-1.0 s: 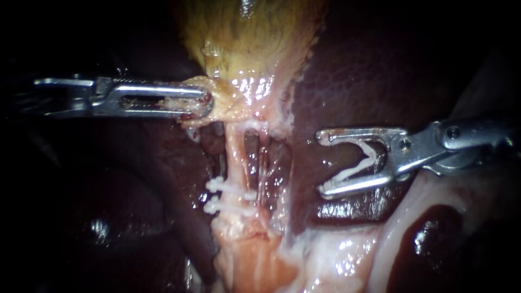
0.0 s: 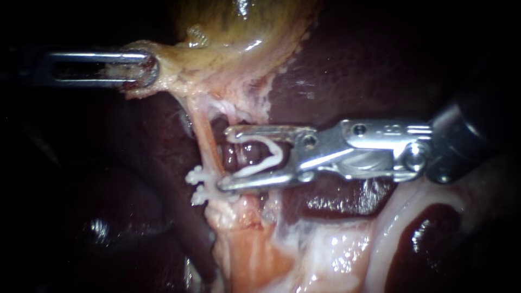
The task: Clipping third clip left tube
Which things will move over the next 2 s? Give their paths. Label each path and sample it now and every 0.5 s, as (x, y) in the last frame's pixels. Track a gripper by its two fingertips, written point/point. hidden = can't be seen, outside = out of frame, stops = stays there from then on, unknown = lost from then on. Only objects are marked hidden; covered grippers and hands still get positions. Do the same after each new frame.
white surgical clip: (261, 159) (223, 152) (204, 142) (208, 135) (204, 140)
right gripper: (225, 133)/(219, 185) (190, 131)/(183, 177) (166, 121)/(158, 165) (169, 118)/(158, 153) (164, 137)/(163, 150)

